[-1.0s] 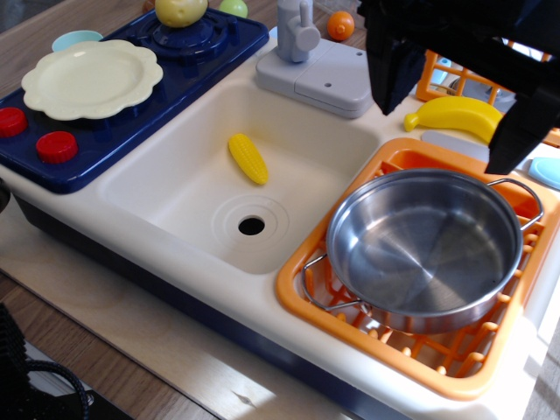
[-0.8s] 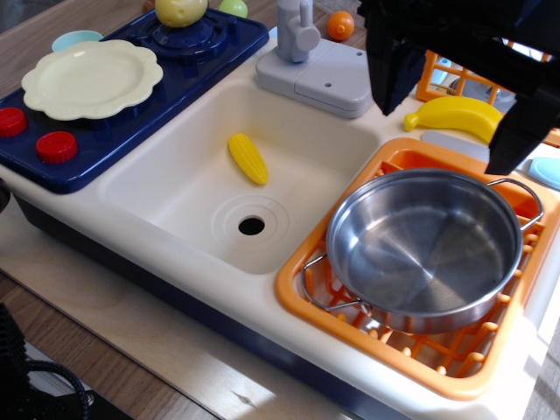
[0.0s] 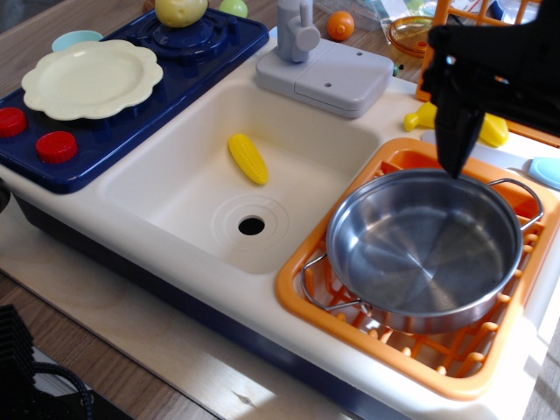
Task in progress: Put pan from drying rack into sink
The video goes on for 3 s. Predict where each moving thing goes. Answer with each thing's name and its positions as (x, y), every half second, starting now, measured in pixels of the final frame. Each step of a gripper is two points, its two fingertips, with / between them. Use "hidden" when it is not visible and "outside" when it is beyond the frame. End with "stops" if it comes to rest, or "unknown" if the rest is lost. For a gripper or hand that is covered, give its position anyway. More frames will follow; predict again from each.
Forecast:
stainless steel pan: (424, 250) (424, 250) (424, 250) (420, 245) (370, 202) (264, 151) (200, 120)
black robot gripper: (455, 178)/(558, 230) (446, 239)/(554, 278) (466, 276)/(539, 298) (488, 277)/(517, 287) (438, 217)/(464, 227) (317, 168)/(339, 181) (245, 139)/(263, 153)

